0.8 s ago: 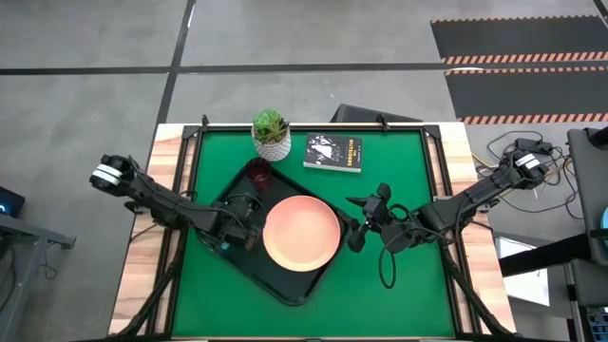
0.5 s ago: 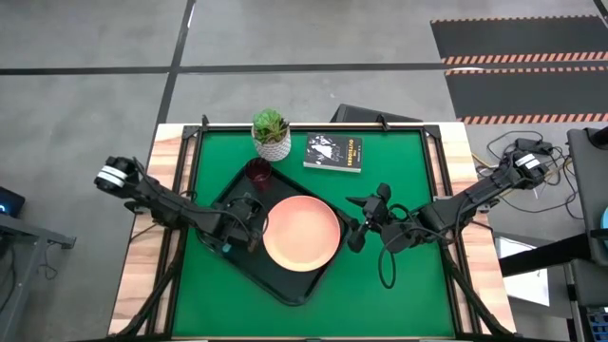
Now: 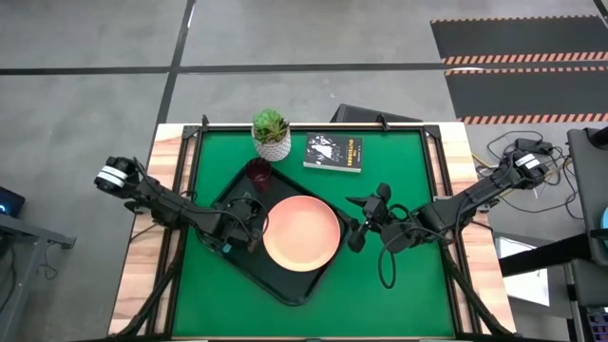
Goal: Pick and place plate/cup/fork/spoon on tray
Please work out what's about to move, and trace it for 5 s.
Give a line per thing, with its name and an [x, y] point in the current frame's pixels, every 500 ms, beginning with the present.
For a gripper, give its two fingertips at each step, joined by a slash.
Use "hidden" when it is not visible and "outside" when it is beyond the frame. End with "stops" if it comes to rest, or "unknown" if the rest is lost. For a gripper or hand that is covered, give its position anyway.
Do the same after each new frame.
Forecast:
robot's left gripper: [250, 225]/[251, 226] [249, 225]/[251, 227] [251, 220]/[253, 222] [254, 230]/[252, 234] [241, 212]/[241, 216] [235, 209]/[234, 213] [235, 209]/[235, 213] [236, 204]/[236, 208] [238, 203]/[238, 207] [240, 205]/[240, 209] [242, 207]/[242, 211]
robot's right gripper: [338, 210]/[345, 199] [338, 211]/[345, 199] [339, 212]/[345, 200] [343, 228]/[346, 214] [350, 207]/[352, 194] [369, 201]/[371, 188] [381, 196]/[385, 182] [389, 194]/[392, 180] [387, 203]/[388, 190] stops

